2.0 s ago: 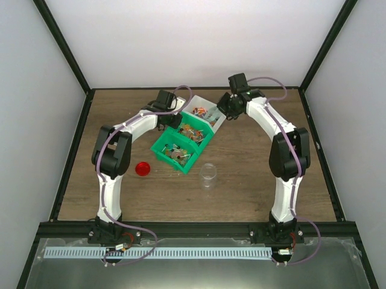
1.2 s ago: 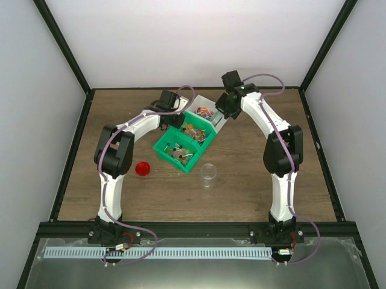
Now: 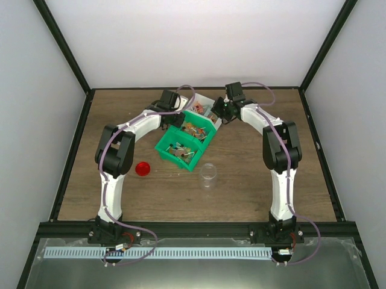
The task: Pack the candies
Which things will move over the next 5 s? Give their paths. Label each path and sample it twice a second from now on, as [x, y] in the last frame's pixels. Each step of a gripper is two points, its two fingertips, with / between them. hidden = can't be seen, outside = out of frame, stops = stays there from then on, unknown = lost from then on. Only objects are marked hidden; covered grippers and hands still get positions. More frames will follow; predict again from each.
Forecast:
pale blue slotted scoop: [210, 111] [213, 113] [217, 114] [220, 115] [220, 113] [222, 112] [222, 114] [223, 119] [228, 126] [231, 133] [232, 141]
orange lollipop: [199, 108] [201, 109] [203, 110] [206, 112] [208, 111] [209, 110] [209, 112] [211, 116] [216, 123] [219, 130] [220, 139]
robot's right gripper: [211, 111]/[212, 112] [216, 114]/[217, 115] [220, 116]/[221, 117] [226, 118]/[227, 119] [227, 114]/[228, 115] [229, 113]/[230, 114] [231, 115]/[231, 116] [234, 119]/[235, 120] [239, 129]/[239, 130] [243, 137]/[243, 138] [245, 144]/[245, 144]

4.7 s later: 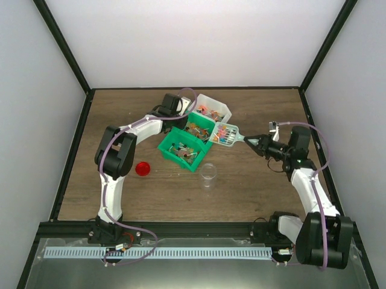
pale blue slotted scoop: [232, 136] [232, 145] [232, 150] [232, 152] [232, 157] stops
orange lollipop: [221, 134] [220, 143] [220, 147] [220, 150] [220, 154] [223, 155] [224, 155] [223, 156] [219, 158] stops
robot's right gripper: [245, 139]/[245, 139] [245, 148]/[245, 148] [245, 152]/[246, 152] [245, 156]/[246, 156] [246, 160]/[246, 160] [248, 161]/[249, 161] [249, 161]/[250, 161] [248, 161]/[249, 161] [242, 163]/[243, 163] [242, 161]/[243, 162] [244, 162]/[246, 162]

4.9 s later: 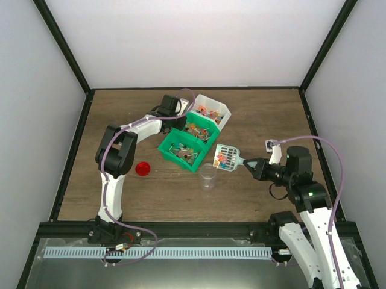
pale blue slotted scoop: [233, 160] [234, 160] [233, 159] [226, 164] [228, 159] [223, 144] [218, 133] [215, 129] [213, 127] stops
orange lollipop: [220, 160] [221, 160] [220, 160] [212, 168] [232, 170] stops
robot's right gripper: [244, 162]/[245, 162] [245, 162]/[246, 162] [244, 160]/[245, 160] [236, 164]/[238, 164] [238, 160]/[240, 160] [239, 153]/[240, 153] [226, 128]/[227, 129] [223, 126]/[225, 126] [222, 125]/[223, 126] stops

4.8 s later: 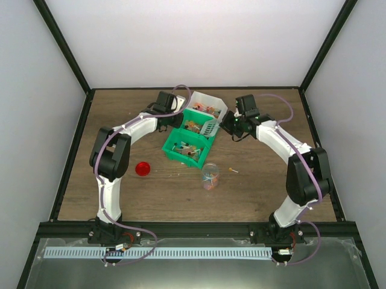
pale blue slotted scoop: [212, 127] [211, 127] [211, 127] [212, 126] [207, 124] [203, 123] [201, 123] [203, 122] [205, 122] [208, 122] [211, 122]
robot's right gripper: [221, 124]/[222, 125] [220, 122]/[222, 123] [220, 124]/[221, 125] [218, 119]/[220, 119] [212, 119]/[213, 120] [205, 120]/[206, 121] [206, 123]/[207, 124] [210, 125]/[211, 126] [212, 123]/[213, 124] [217, 121]/[218, 122] [223, 121]/[223, 122]

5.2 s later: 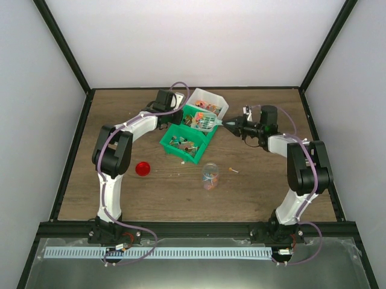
pale blue slotted scoop: [212, 122] [220, 126] [229, 130] [238, 134] [238, 135] [240, 134] [242, 134] [242, 135] [242, 135] [245, 133] [248, 132]
clear plastic jar: [210, 176] [210, 176] [210, 176] [210, 176] [210, 176] [210, 176] [210, 176] [210, 176] [213, 175] [219, 170] [221, 169]
robot's left gripper: [179, 114]/[181, 115] [176, 115]/[182, 117] [168, 108]/[187, 113] [179, 154]/[191, 159] [180, 190]/[189, 196] [191, 198]/[198, 205] [199, 194]/[206, 200] [202, 192]/[208, 198] [204, 185]/[211, 192] [210, 177]/[217, 183] [210, 178]/[217, 185]
robot's right gripper: [223, 123]/[223, 124] [229, 128]/[229, 129] [239, 134]/[240, 135] [252, 137]/[252, 138] [252, 138]/[252, 139] [254, 137]/[254, 138] [256, 137]/[256, 138] [257, 138]/[257, 139] [257, 138]/[257, 139] [258, 137]/[258, 138] [263, 136]/[263, 137]

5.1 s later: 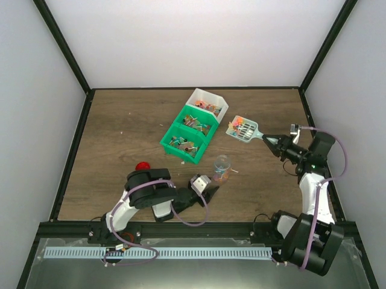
pale blue slotted scoop: [249, 132] [249, 141] [247, 146] [251, 148] [255, 144] [254, 145] [252, 146] [250, 147] [249, 148] [249, 148] [245, 149]
clear plastic jar: [221, 169] [223, 167] [224, 165] [223, 162] stops
robot's left gripper: [211, 179]/[218, 187] [215, 179]/[224, 187] [212, 172]/[222, 178] [209, 168]/[220, 174] [210, 167]/[220, 173] [210, 167]/[220, 173] [210, 166]/[220, 172] stops
robot's right gripper: [264, 136]/[264, 137] [263, 146]/[263, 147] [261, 151]/[262, 152] [263, 154]/[264, 155] [267, 150]/[268, 150] [267, 150]/[268, 150] [259, 150]/[260, 151] [260, 150]/[261, 151] [259, 152]/[260, 152] [259, 151]/[260, 152] [252, 152]/[254, 152]

